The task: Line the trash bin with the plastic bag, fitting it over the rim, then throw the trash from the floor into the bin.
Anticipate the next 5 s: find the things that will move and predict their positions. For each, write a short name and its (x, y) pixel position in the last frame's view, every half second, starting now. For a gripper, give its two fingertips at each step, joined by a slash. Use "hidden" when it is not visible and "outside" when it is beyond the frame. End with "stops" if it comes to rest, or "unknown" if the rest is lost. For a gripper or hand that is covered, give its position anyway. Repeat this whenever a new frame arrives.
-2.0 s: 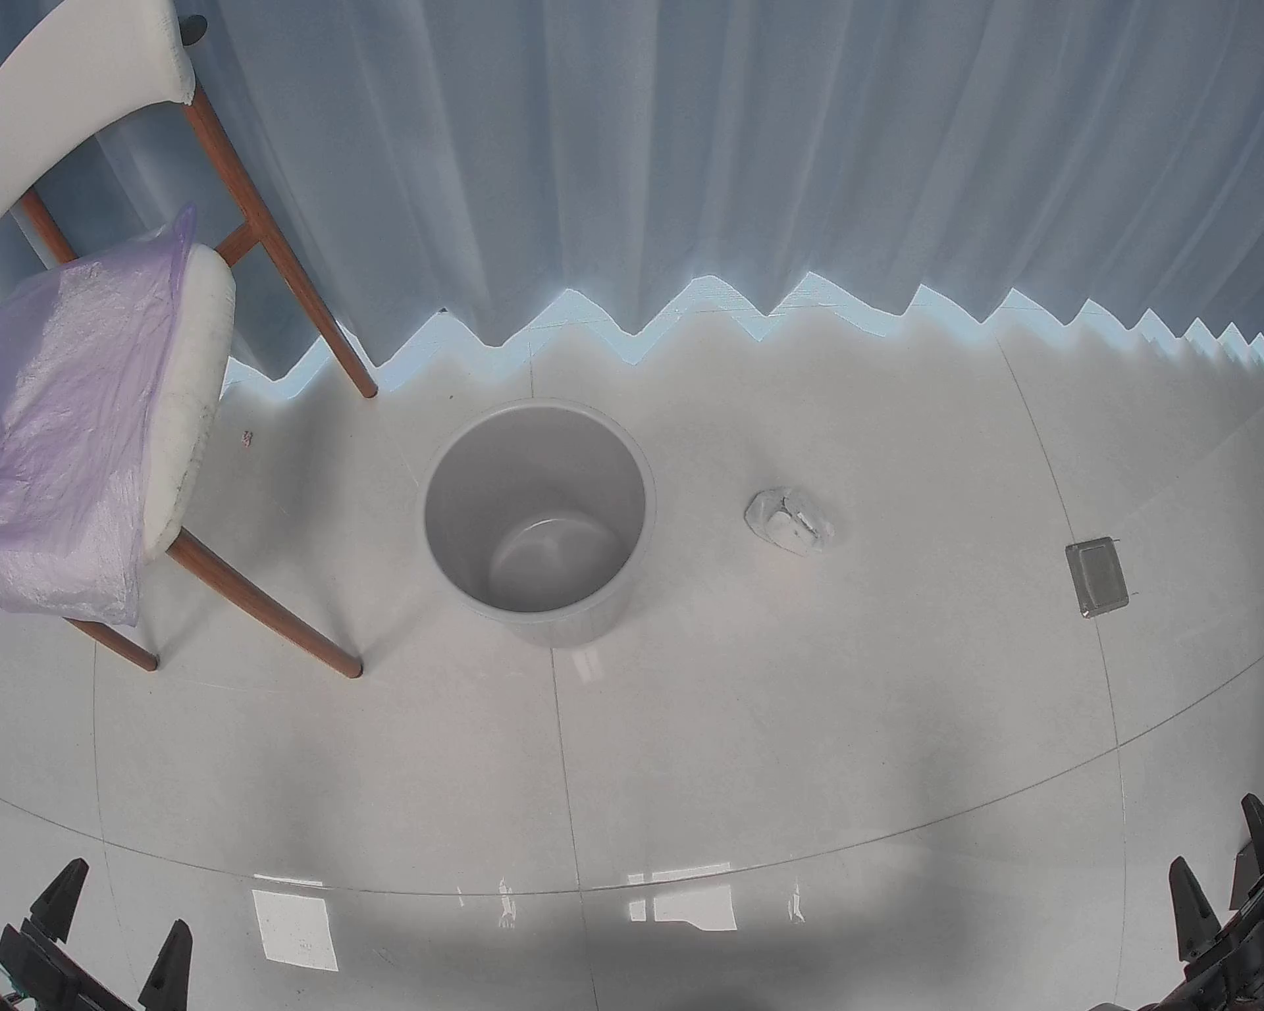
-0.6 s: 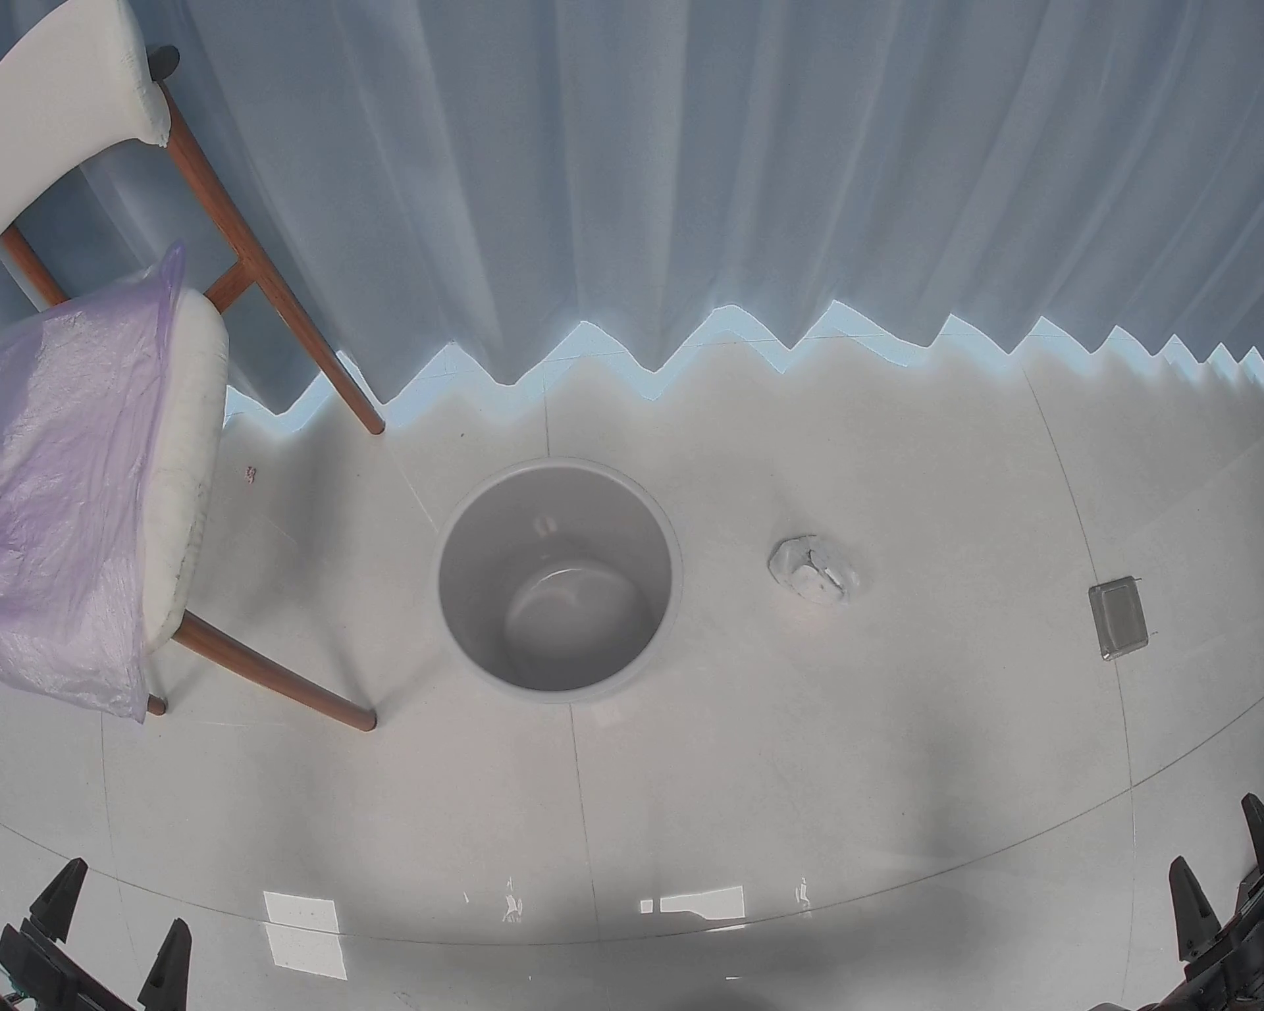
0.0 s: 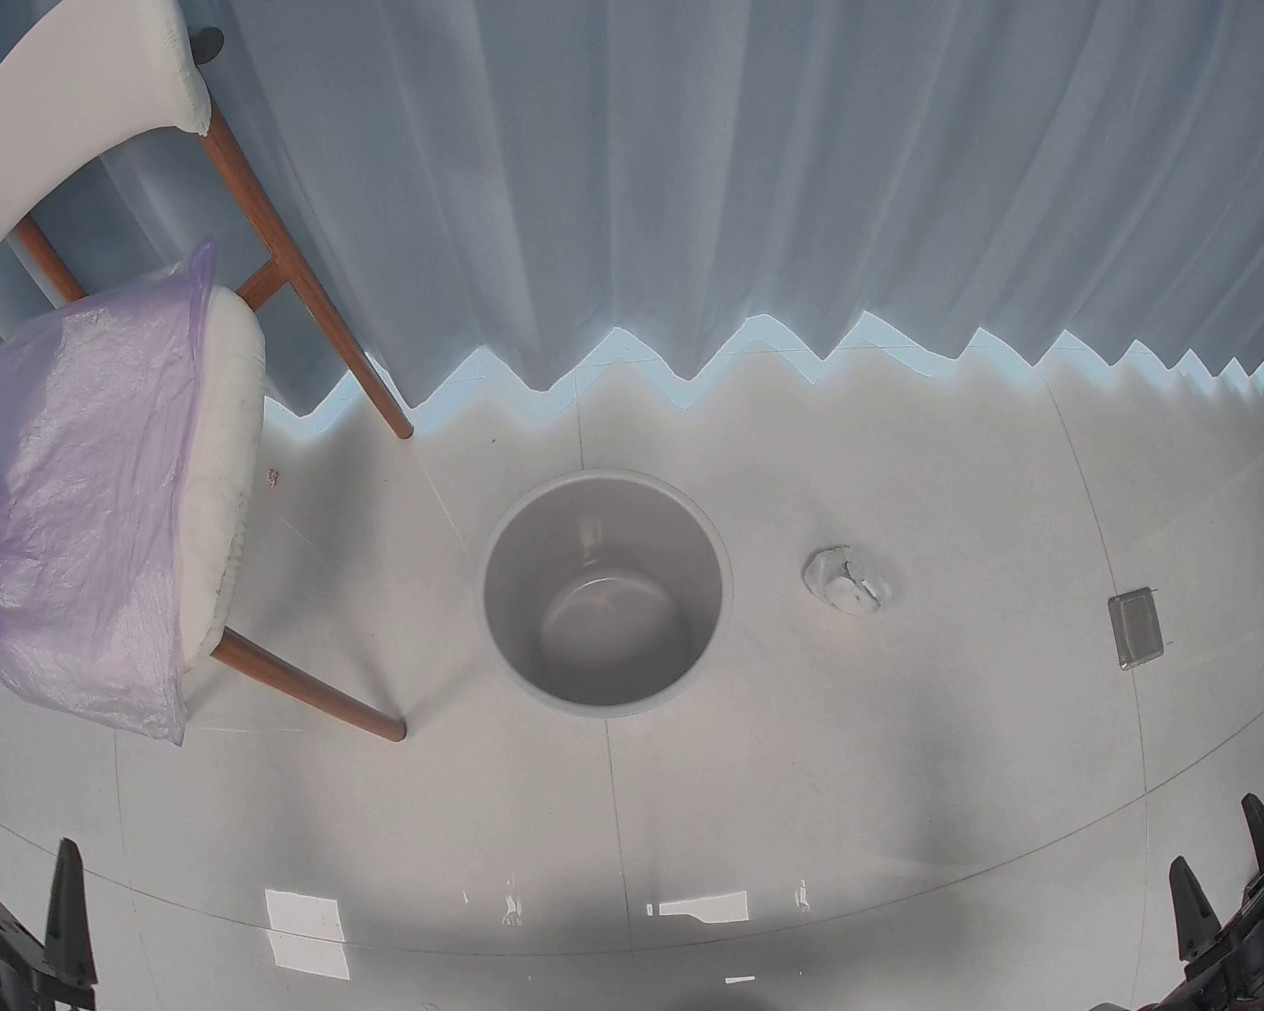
purple plastic bag: (91, 502) (91, 502) (91, 502) (91, 502) (91, 502) (93, 508) (96, 519) stops
robot's left gripper: outside/(65, 841) outside/(41, 668) (53, 486)/(145, 525) (71, 473)/(161, 486) (75, 519)/(158, 524) (110, 456)/(193, 456) (144, 459)/(213, 461) (172, 468)/(181, 467) (151, 418)/(155, 415) (134, 455)/(154, 457) (135, 447)/(231, 455)

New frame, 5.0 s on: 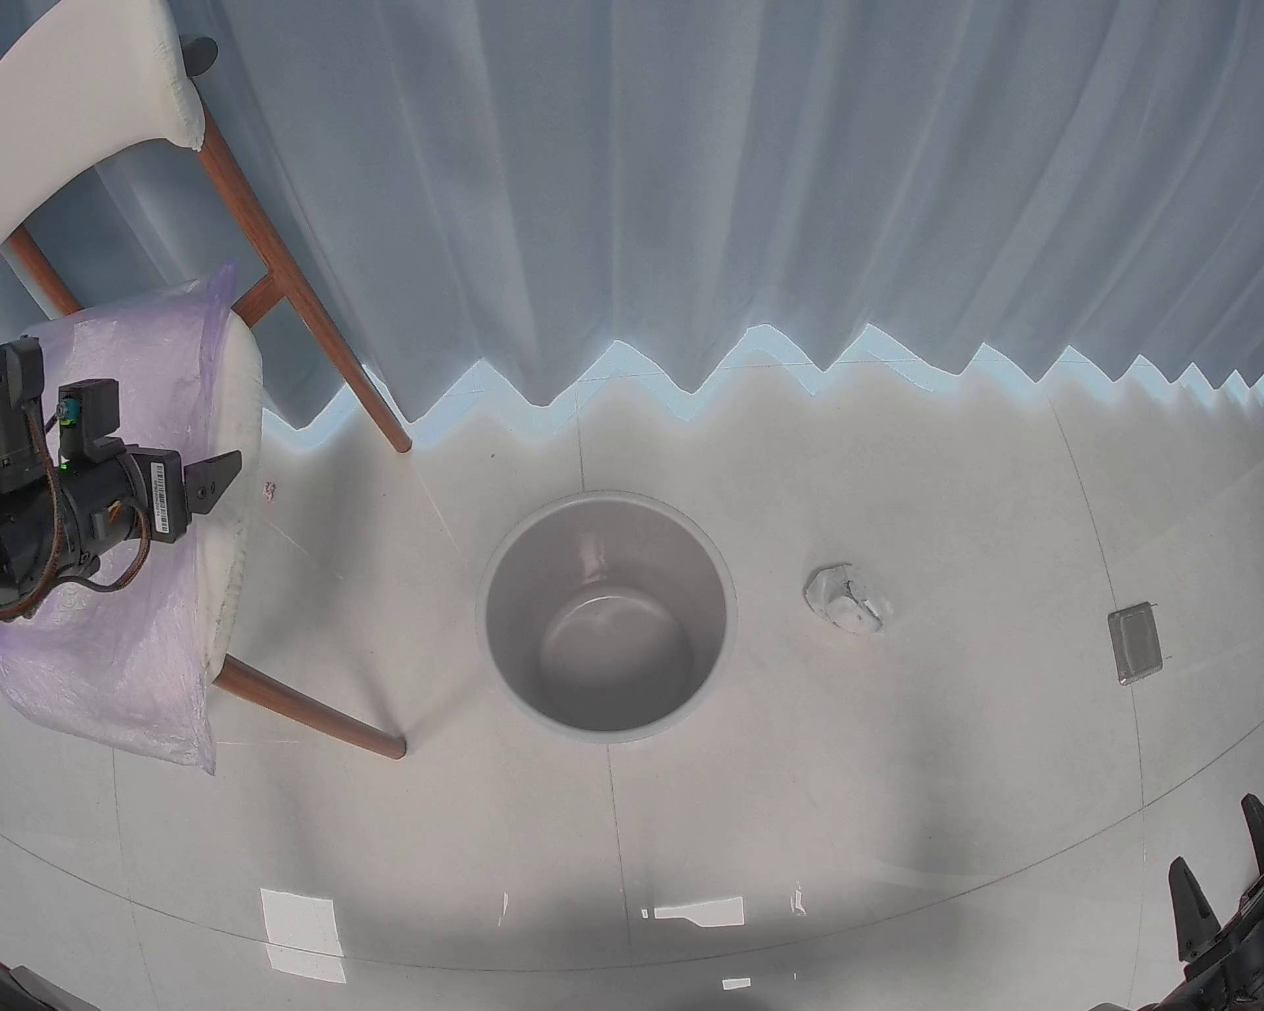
purple plastic bag: (105, 523) (113, 519) (142, 513) (164, 513) (273, 513) (398, 522) (523, 530) (611, 550) (645, 554) (649, 532) (644, 531)
robot's left gripper: (135, 447)/(231, 455) (194, 472)/(200, 473) (229, 452)/(234, 451) (250, 434)/(254, 432) (383, 365)/(387, 362) (543, 222)/(548, 214) (692, 234)/(699, 226) (770, 232)/(777, 225) (696, 388)/(703, 383) (554, 469)/(560, 466) (494, 456)/(497, 452)

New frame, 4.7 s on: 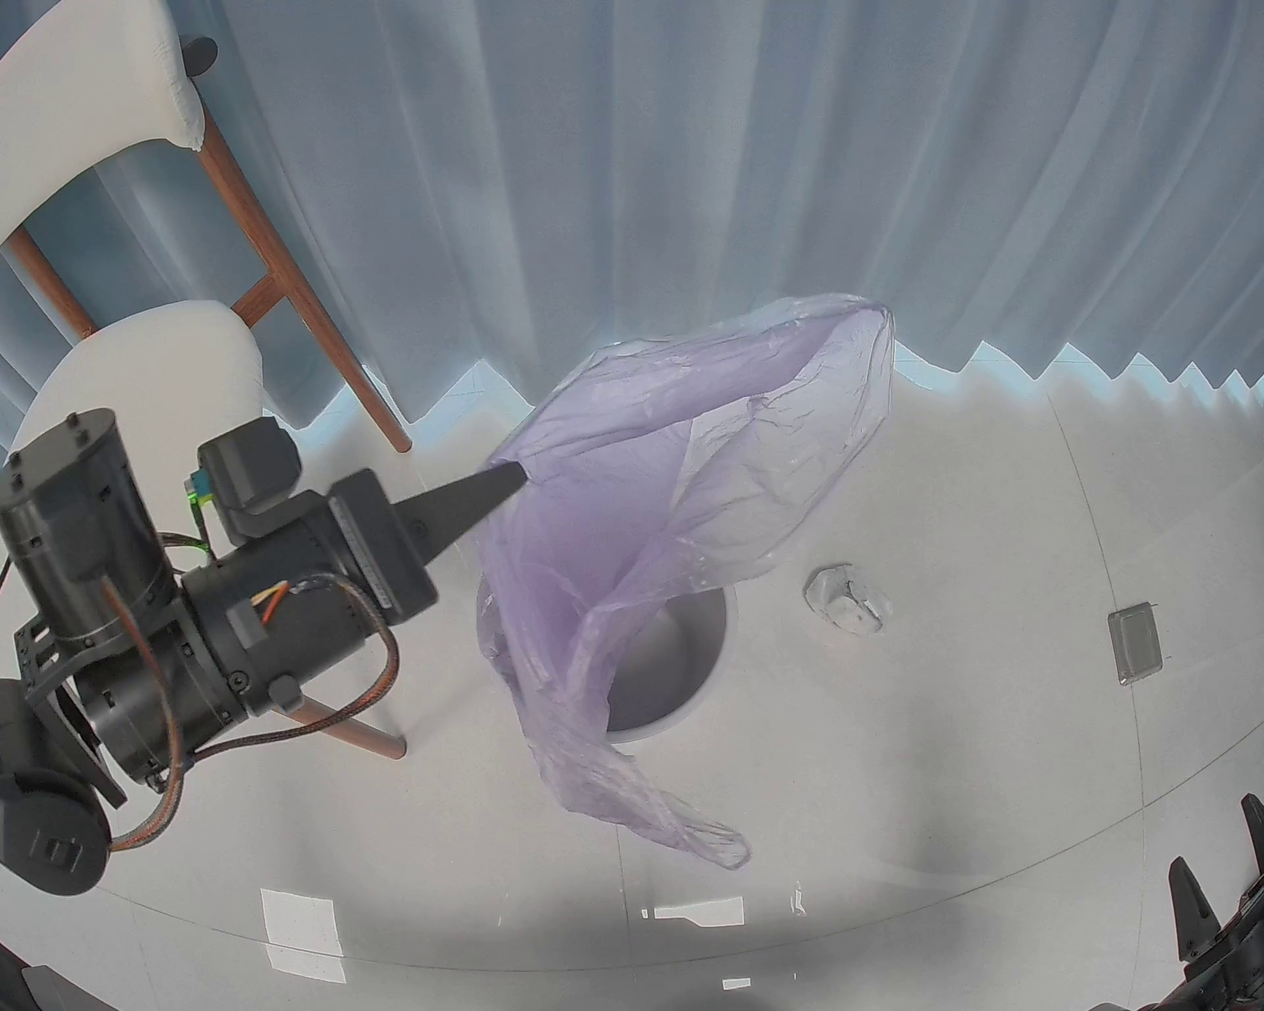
purple plastic bag: (648, 521) (642, 537) (636, 553) (663, 608) (606, 596) (582, 598) (607, 639) (645, 674) (652, 681) (630, 642) (612, 613)
robot's left gripper: (507, 469)/(512, 466) (527, 503)/(529, 500) (630, 708)/(634, 709) (671, 741)/(676, 743) (481, 461)/(484, 457) (421, 495)/(425, 493) (448, 516)/(452, 515) (518, 571)/(524, 573) (514, 574)/(520, 577) (498, 491)/(504, 493) (469, 449)/(475, 450)
robot's right gripper: (1173, 868)/(1240, 807) (1173, 868)/(1240, 807) (1173, 868)/(1240, 807) (1173, 868)/(1240, 807) (1174, 868)/(1240, 807) (1173, 868)/(1240, 807) (1173, 869)/(1240, 807) (1173, 868)/(1240, 807) (1228, 833)/outside outside/(1250, 747) (1023, 835)/(1043, 793)

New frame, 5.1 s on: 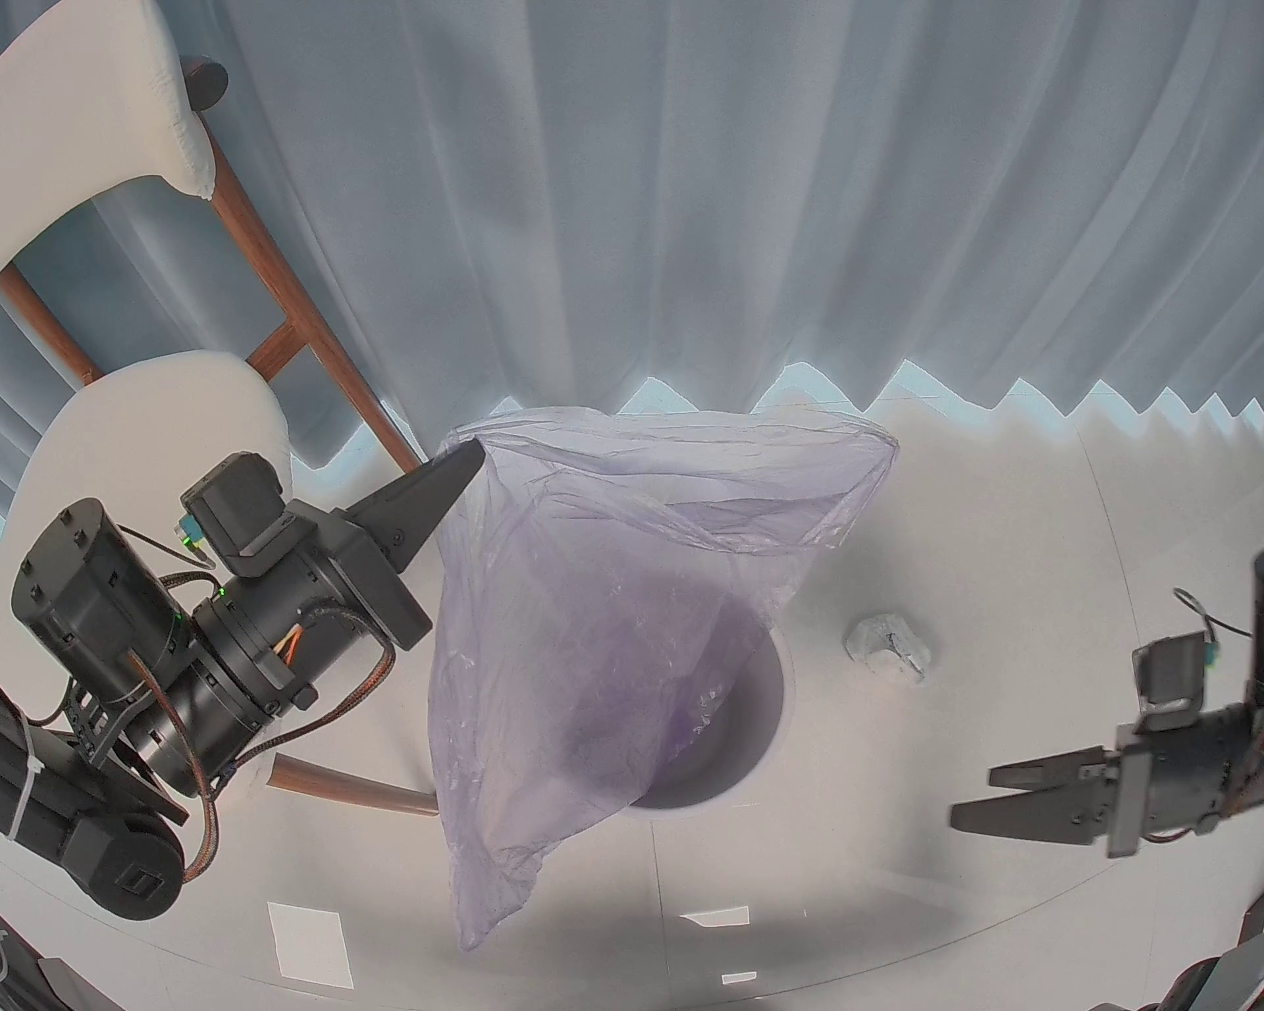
purple plastic bag: (608, 608) (604, 604) (636, 639) (667, 650) (683, 638) (693, 646) (705, 657) (701, 659) stops
robot's left gripper: (464, 444)/(470, 444) (459, 434)/(464, 434) (562, 555)/(568, 558) (577, 570)/(583, 571) (596, 548)/(601, 549) (596, 569)/(601, 570) (591, 578)/(596, 580) (565, 621)/(570, 623) (569, 623)/(574, 626) (566, 616)/(571, 619) (559, 615)/(564, 618)
robot's right gripper: (956, 828)/(991, 790) (620, 732)/(695, 726) (588, 719)/(593, 719) (584, 716)/(589, 717) (606, 710)/(610, 710) (625, 728)/(630, 728) (787, 802)/(793, 802) (778, 730)/(852, 766) (760, 679)/(843, 722) (741, 629)/(821, 677) (778, 661)/(788, 666)

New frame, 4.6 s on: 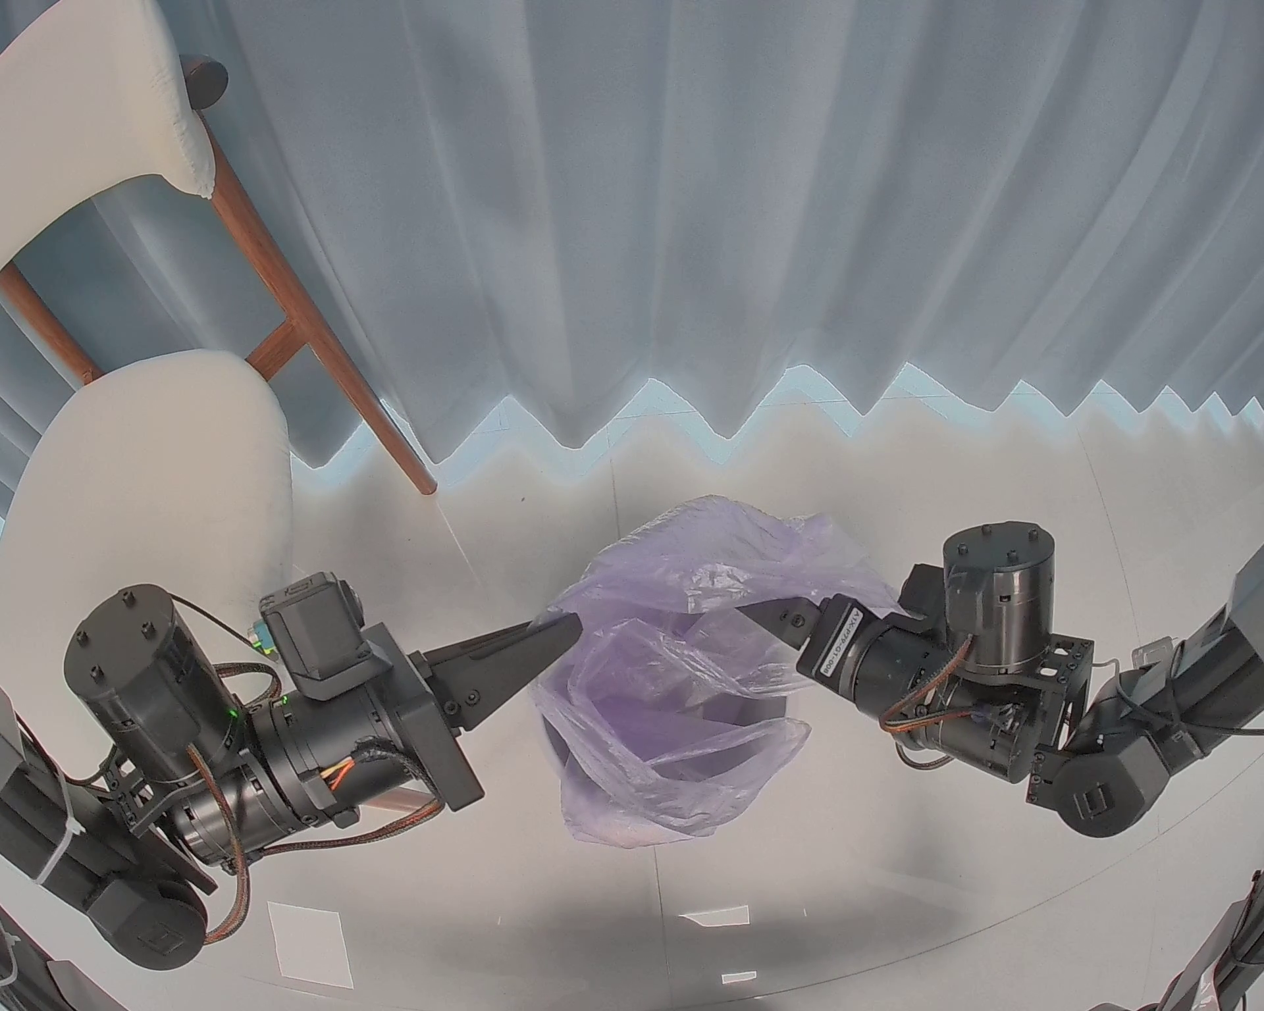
purple plastic bag: (699, 661) (692, 659) (684, 657) (684, 652) (691, 648) (695, 649) (701, 652) (706, 652) (737, 655) (754, 671) (751, 680)
robot's left gripper: (565, 616)/(570, 619) (556, 613)/(561, 616) (510, 581)/(515, 583) (496, 642)/(500, 644) (501, 675)/(505, 677) (531, 684)/(536, 686) (546, 693)/(551, 696) (546, 695)/(551, 698) (532, 687)/(537, 690) (517, 686)/(522, 688) (521, 695)/(525, 698)
robot's right gripper: (739, 611)/(817, 661) (792, 671)/(797, 673) (869, 622)/(872, 623) (907, 519)/(910, 522) (892, 504)/(923, 527) (830, 754)/(879, 760) (639, 764)/(754, 731) (626, 783)/(740, 724) (810, 828)/(919, 764) (911, 844)/(1020, 775) (770, 793)/(885, 768)

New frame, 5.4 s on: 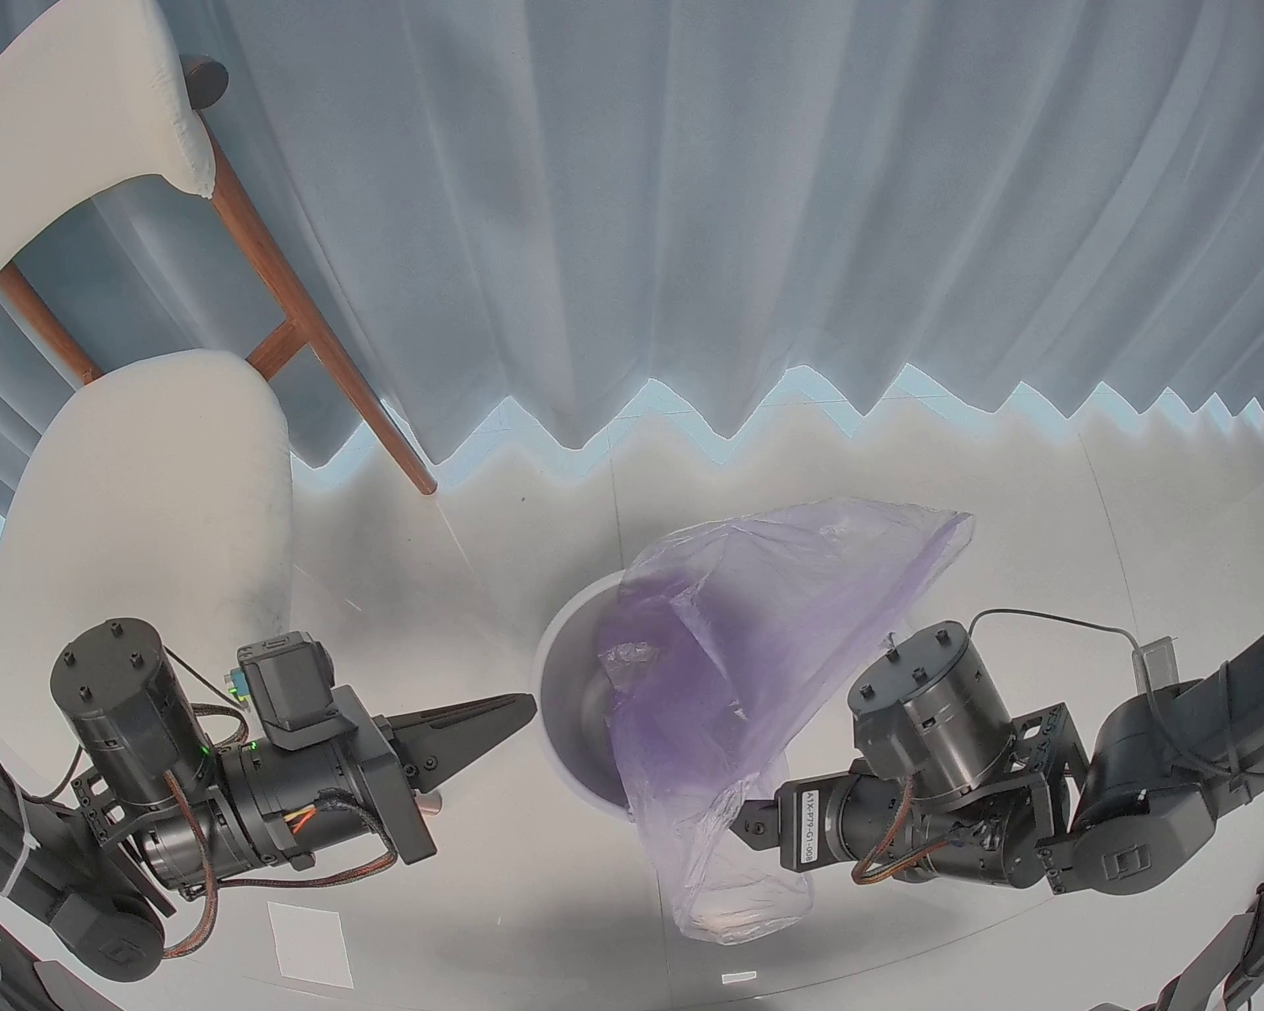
purple plastic bag: (751, 683) (751, 671) (755, 673) (759, 674) (762, 675) (758, 675) (758, 675) (725, 668) (691, 661) (671, 663) (652, 642)
robot's left gripper: (522, 698)/(527, 701) (543, 696)/(548, 699) (602, 692)/(608, 696) (660, 698)/(669, 704) (659, 711)/(776, 810) (638, 737)/(740, 838) (662, 695)/(766, 780) (680, 622)/(685, 625) (507, 602)/(513, 604) (441, 714)/(447, 716) (453, 735)/(459, 736)
robot's right gripper: (725, 816)/(841, 794) (696, 701)/(802, 707) (787, 672)/(793, 672) (788, 705)/(794, 704) (778, 705)/(784, 704) (775, 703)/(780, 702) (769, 706)/(775, 705) (773, 703)/(779, 702) (814, 660)/(819, 660) (852, 636)/(857, 636) (825, 592)/(830, 592)

